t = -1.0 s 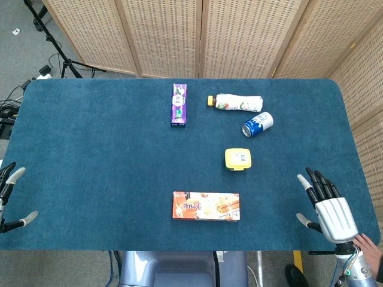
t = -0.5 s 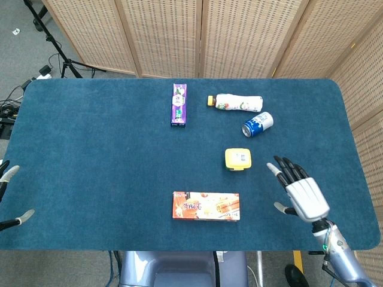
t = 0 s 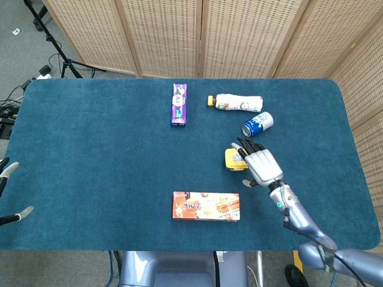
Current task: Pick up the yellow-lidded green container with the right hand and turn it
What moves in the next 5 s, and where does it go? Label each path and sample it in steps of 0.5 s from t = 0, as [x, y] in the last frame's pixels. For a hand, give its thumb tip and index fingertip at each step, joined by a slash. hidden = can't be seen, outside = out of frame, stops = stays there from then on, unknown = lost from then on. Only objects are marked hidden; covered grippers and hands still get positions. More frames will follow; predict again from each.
yellow-lidded green container: [238, 160] [238, 160] [243, 162] [270, 168] [281, 182] [274, 189] [274, 189] [274, 188] [270, 186] [261, 174] [264, 167]
left robot hand: [34, 207]/[19, 163] [34, 205]/[19, 161] [35, 205]/[21, 161] [40, 209]/[29, 165] stops
right robot hand: [243, 181]/[232, 143] [239, 175]/[228, 142] [241, 174]/[235, 146] [270, 181]/[260, 152] [283, 195]/[271, 166] [283, 199]/[264, 164] [274, 205]/[253, 173] [271, 200]/[257, 176] [267, 197]/[256, 173] [256, 184]/[255, 160] [256, 176]/[265, 152]

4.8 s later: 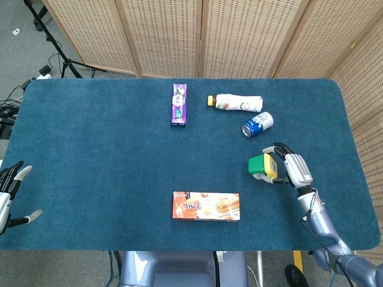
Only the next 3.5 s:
yellow-lidded green container: [263, 166] [267, 169] [274, 173] [275, 173] [275, 173] [275, 173] [262, 171] [257, 168]
right robot hand: [254, 175]/[263, 151] [259, 177]/[267, 154] [270, 185]/[272, 148] [274, 185]/[265, 150] [270, 182]/[263, 154] [267, 181]/[263, 156] [254, 179]/[256, 156] [248, 175]/[257, 154]

